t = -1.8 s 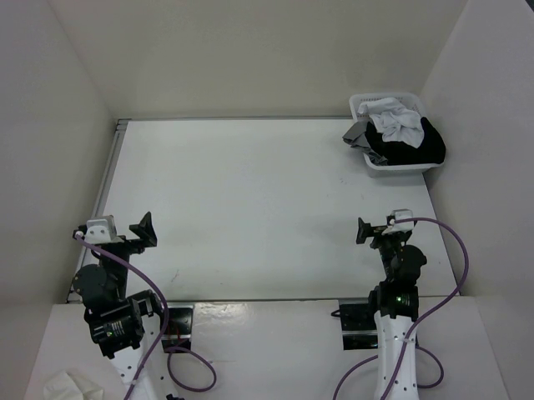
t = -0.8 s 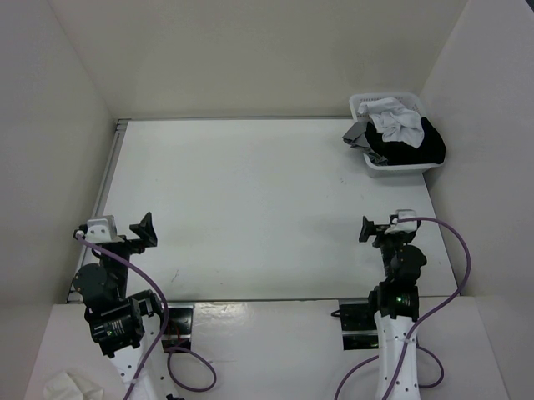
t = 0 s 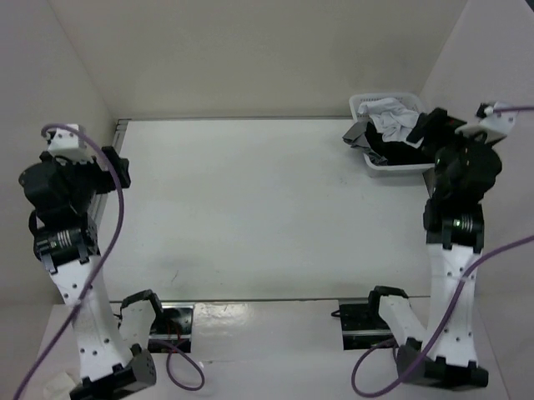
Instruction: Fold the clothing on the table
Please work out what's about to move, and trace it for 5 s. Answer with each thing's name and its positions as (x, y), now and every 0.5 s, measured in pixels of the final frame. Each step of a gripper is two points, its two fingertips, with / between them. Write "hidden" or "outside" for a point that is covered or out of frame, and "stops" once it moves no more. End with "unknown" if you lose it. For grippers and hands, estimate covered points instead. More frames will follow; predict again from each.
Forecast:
black garment: (406, 145) (406, 145) (406, 145) (406, 145) (406, 145) (406, 145) (404, 143) (399, 114) (315, 153) (216, 218) (167, 252)
robot's left gripper: (89, 162)/(126, 159) (109, 188)/(139, 183) (112, 192)/(141, 189) (135, 196)/(162, 199) (134, 190)/(161, 193) (134, 191)/(162, 194) (135, 193)/(162, 196) (132, 183)/(160, 187) (129, 177)/(158, 182) (124, 190)/(155, 195) (129, 200)/(158, 203)
robot's right gripper: (423, 114)/(459, 127) (397, 152)/(431, 154) (379, 164)/(407, 165) (388, 158)/(417, 158) (393, 147)/(420, 148) (383, 147)/(409, 147) (392, 155)/(392, 155) (398, 107)/(398, 107) (338, 104)/(338, 104) (246, 172)/(258, 150) (267, 193)/(281, 172)

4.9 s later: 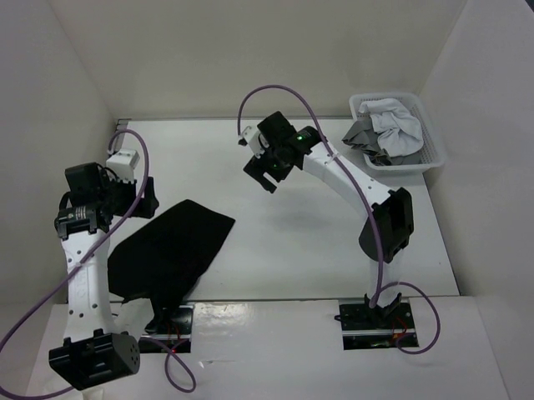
black garment: (167, 252) (167, 252) (167, 252) (167, 252) (191, 241) (250, 214) (264, 208) (264, 208) (264, 208) (264, 208) (267, 192)
robot's left gripper: (127, 198)/(157, 202) (129, 215)/(157, 215) (80, 202)/(113, 192) (80, 209)/(113, 197) (95, 207)/(127, 200) (120, 202)/(148, 202) (169, 205)/(191, 212) (198, 222)/(214, 227) (194, 211)/(213, 219) (145, 197)/(173, 200) (142, 197)/(170, 199)
robot's right gripper: (265, 189)/(280, 168) (265, 199)/(279, 178) (227, 250)/(233, 226) (207, 242)/(215, 219) (216, 237)/(227, 216) (289, 183)/(307, 167) (283, 174)/(303, 157) (304, 194)/(323, 178) (296, 212)/(312, 194) (267, 229)/(278, 206) (254, 219)/(265, 197)

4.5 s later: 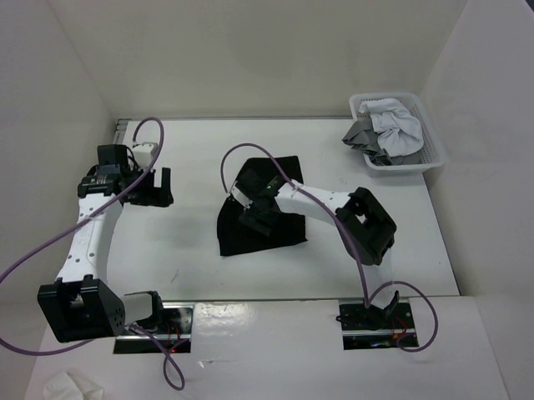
black garment: (264, 208) (268, 191) (271, 175) (273, 169) stops
robot's left gripper: (145, 197)/(173, 200) (142, 197)/(170, 199) (151, 203)/(177, 205) (188, 205)/(207, 208) (213, 209)/(227, 208) (238, 202)/(247, 202) (230, 204)/(240, 204) (233, 208)/(242, 209) stops
robot's right gripper: (267, 229)/(278, 206) (254, 219)/(265, 197) (273, 190)/(287, 171) (276, 176)/(294, 158) (307, 180)/(328, 165) (310, 184)/(331, 172) (311, 185)/(332, 174) (308, 192)/(329, 182) (307, 204)/(325, 195) (302, 197)/(320, 188) (307, 198)/(320, 192)

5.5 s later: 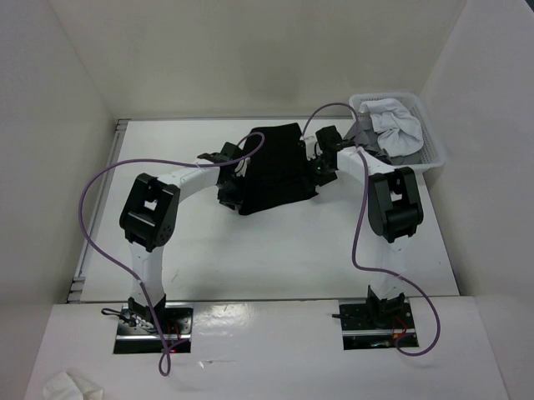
black garment: (273, 169) (273, 169) (276, 169) (277, 170) (276, 170) (276, 166) (275, 157) (270, 166) (264, 157) (261, 120) (257, 173)
robot's left gripper: (235, 209)/(242, 210) (236, 209)/(242, 210) (243, 210)/(250, 210) (248, 214)/(256, 215) (250, 217)/(250, 217) (246, 204)/(246, 204) (239, 154)/(239, 154) (237, 155)/(237, 155) (233, 142)/(233, 142) (224, 107)/(224, 107) (224, 180)/(224, 180)
robot's right gripper: (304, 191)/(318, 185) (302, 194)/(316, 188) (305, 194)/(317, 189) (306, 195)/(317, 190) (309, 194)/(314, 192) (311, 186)/(311, 186) (308, 151)/(308, 151) (308, 145)/(308, 145) (303, 128)/(303, 128) (298, 96)/(298, 96) (297, 180)/(297, 180)

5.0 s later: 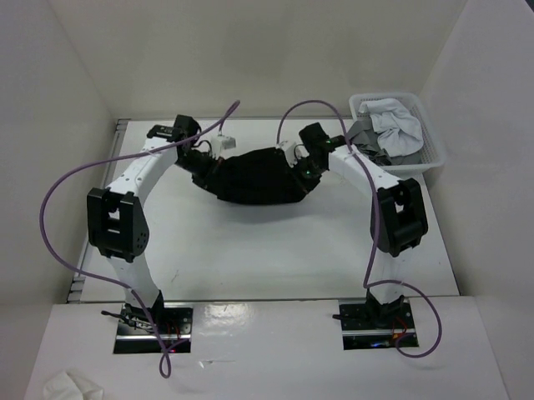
black garment: (257, 177) (259, 209) (255, 223) (252, 233) (252, 233) (252, 233) (252, 233) (252, 233) (252, 232) (255, 225) (257, 213)
robot's left gripper: (224, 195)/(224, 195) (233, 236)/(233, 236) (232, 233)/(237, 246) (174, 181)/(197, 190) (134, 188)/(162, 187) (131, 188)/(160, 188) (131, 192)/(159, 191) (125, 195)/(154, 193) stops
robot's right gripper: (297, 194)/(297, 194) (296, 214)/(296, 214) (297, 235)/(304, 216) (272, 211)/(284, 192) (255, 217)/(270, 200) (273, 201)/(291, 187) (278, 190)/(297, 180) (249, 222)/(263, 204) (248, 224)/(263, 206) (248, 198)/(266, 186) (248, 187)/(268, 176)

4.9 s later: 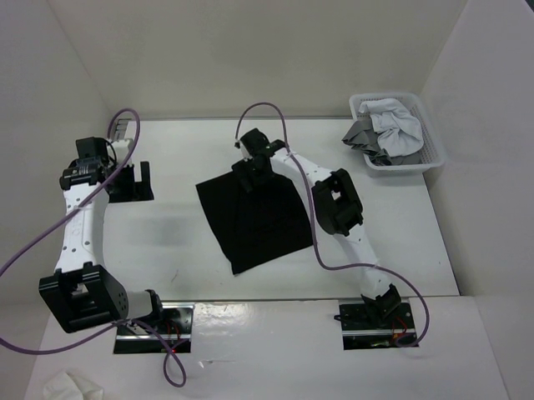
black garment: (257, 217) (258, 198) stops
robot's left gripper: (123, 199)/(152, 197) (123, 198)/(152, 195) (138, 190)/(164, 189) (171, 185)/(191, 183) (192, 152)/(214, 153) (194, 162)/(215, 164) (198, 161)/(214, 162) (205, 163)/(221, 164) (217, 163)/(226, 165) (222, 165)/(224, 166) (217, 162)/(217, 162)
robot's right gripper: (249, 191)/(268, 179) (255, 173)/(276, 165) (268, 165)/(290, 159) (303, 170)/(326, 162) (297, 169)/(318, 161) (289, 152)/(309, 146) (287, 151)/(306, 145) (287, 157)/(305, 151) (290, 158)/(301, 154) (291, 155)/(292, 154) (292, 155)/(292, 155)

